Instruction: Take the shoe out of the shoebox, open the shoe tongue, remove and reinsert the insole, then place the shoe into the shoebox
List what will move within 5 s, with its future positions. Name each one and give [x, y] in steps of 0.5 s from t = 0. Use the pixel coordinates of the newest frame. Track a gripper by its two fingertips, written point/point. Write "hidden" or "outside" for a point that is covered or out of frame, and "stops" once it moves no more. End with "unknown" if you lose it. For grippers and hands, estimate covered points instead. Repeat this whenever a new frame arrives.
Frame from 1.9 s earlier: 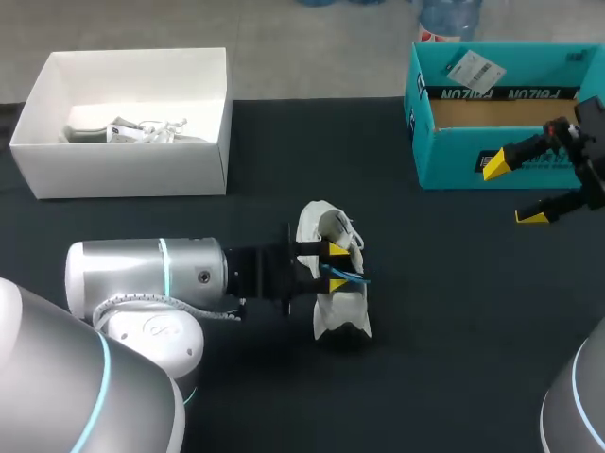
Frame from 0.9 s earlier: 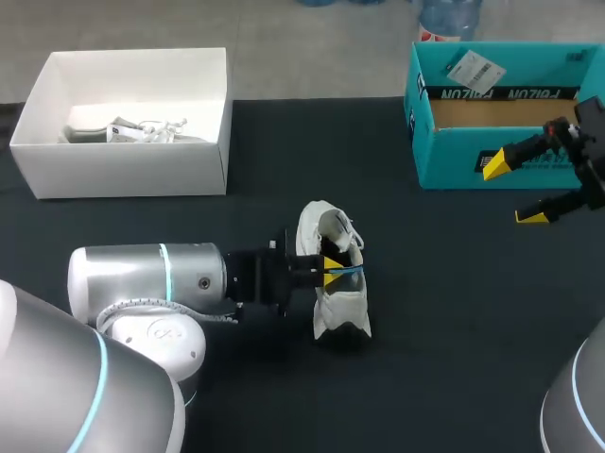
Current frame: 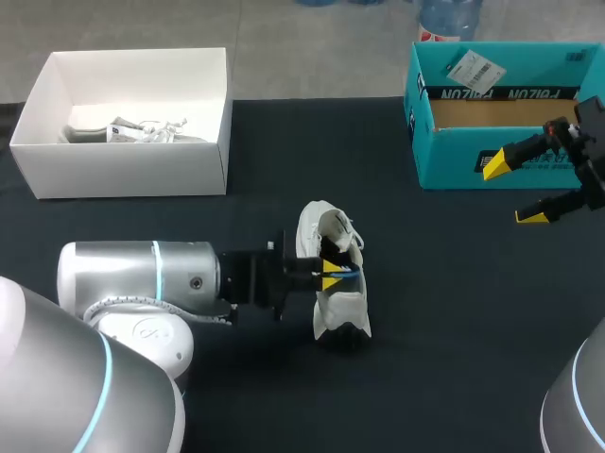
robot's left gripper: [340, 273]/[340, 277] [347, 279]/[346, 282] [349, 262]/[347, 283] [343, 252]/[340, 283] [339, 263]/[338, 264] [328, 260]/[328, 261] [322, 253]/[321, 253] [324, 257]/[323, 257] [342, 264]/[341, 264] [340, 281]/[339, 282] [343, 297]/[342, 298]

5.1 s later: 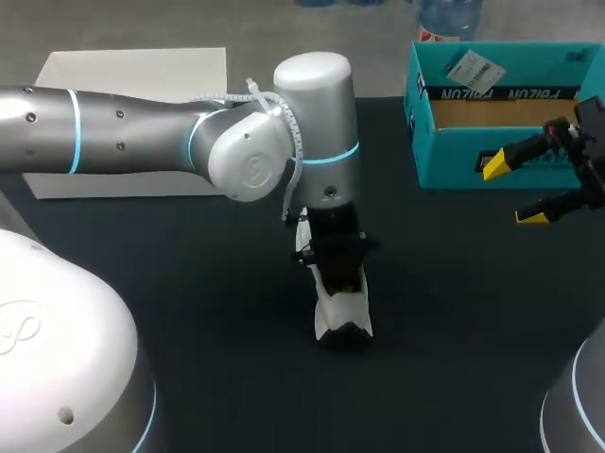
robot's left gripper: [342, 300]/[341, 300] [346, 287]/[346, 287] [345, 308]/[344, 308] [347, 296]/[346, 297] [337, 299]/[336, 299] [346, 293]/[345, 293] [343, 310]/[342, 310] [347, 299]/[346, 300] [343, 262]/[342, 262] [350, 261]/[329, 263] [367, 254]/[318, 259]

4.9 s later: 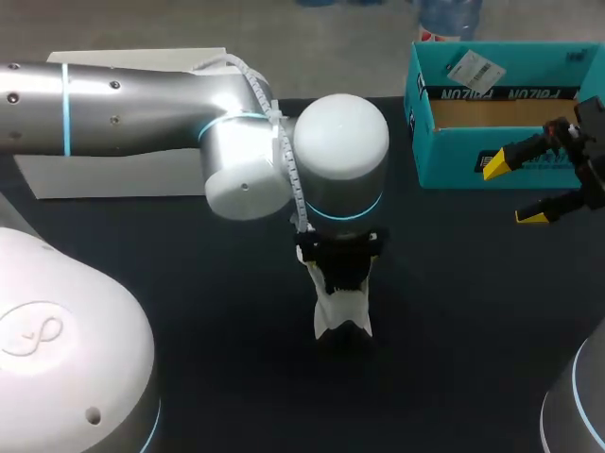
robot's left gripper: [366, 256]/[318, 261] [367, 243]/[319, 248] [361, 220]/[313, 227] [344, 196]/[318, 199] [329, 196]/[329, 196] [323, 222]/[322, 222] [321, 245]/[320, 245] [337, 231]/[336, 231] [327, 252]/[326, 252] [336, 252]/[335, 253] [336, 243]/[336, 244]

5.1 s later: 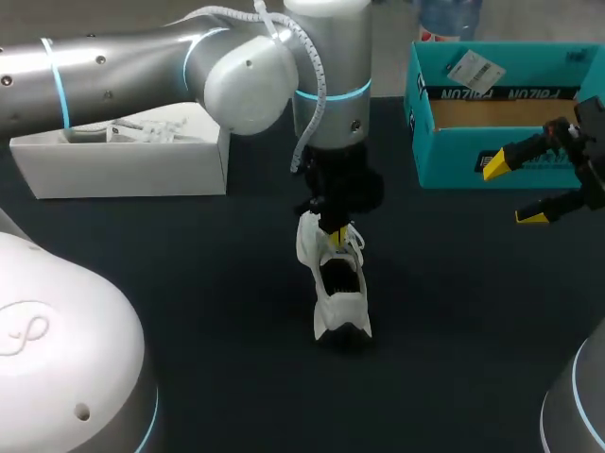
white sneaker: [335, 275] [335, 275] [335, 275] [335, 275] [335, 275] [335, 275] [335, 275] [333, 269] [324, 253] [320, 226] [324, 193]
robot's left gripper: [335, 241]/[335, 242] [332, 239]/[332, 240] [335, 248]/[335, 249] [338, 260]/[346, 295] [343, 278]/[350, 325] [344, 288]/[350, 333] [344, 300]/[349, 340] [346, 322]/[349, 337] [342, 317]/[344, 326] [340, 288]/[342, 297] [340, 255]/[342, 265]

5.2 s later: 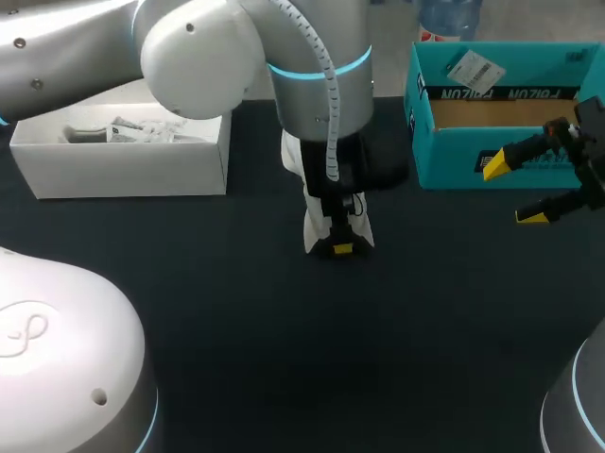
white sneaker: [326, 179] [324, 173] [307, 157] [273, 133] [234, 108] [195, 83] [154, 61] [118, 45] [94, 32] [92, 29] [95, 27]
robot's left gripper: [342, 243]/[343, 252] [340, 233]/[342, 243] [328, 220]/[329, 229] [282, 187]/[283, 196] [242, 152]/[242, 159] [201, 126]/[202, 132] [168, 104]/[169, 110] [135, 87]/[137, 92] [104, 74]/[105, 79] [96, 66]/[95, 71] [90, 68]/[87, 73]

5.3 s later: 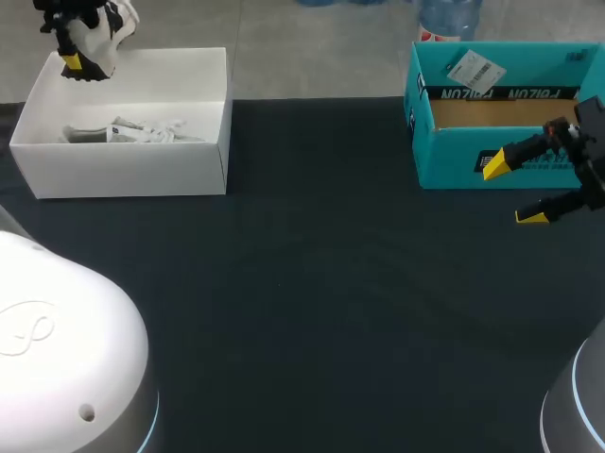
white sneaker: [97, 26] [90, 21] [91, 22] [93, 25] [106, 26] [109, 35] [109, 43] [110, 54] [120, 72] [125, 84] [131, 97]
robot's left gripper: [79, 63]/[76, 68] [72, 56]/[69, 60] [67, 57]/[63, 61] [43, 51]/[35, 54] [43, 44]/[33, 45] [40, 46]/[30, 46] [38, 46]/[28, 45] [37, 51]/[28, 50] [58, 75]/[49, 74] [65, 88]/[57, 87] [74, 105]/[66, 104]

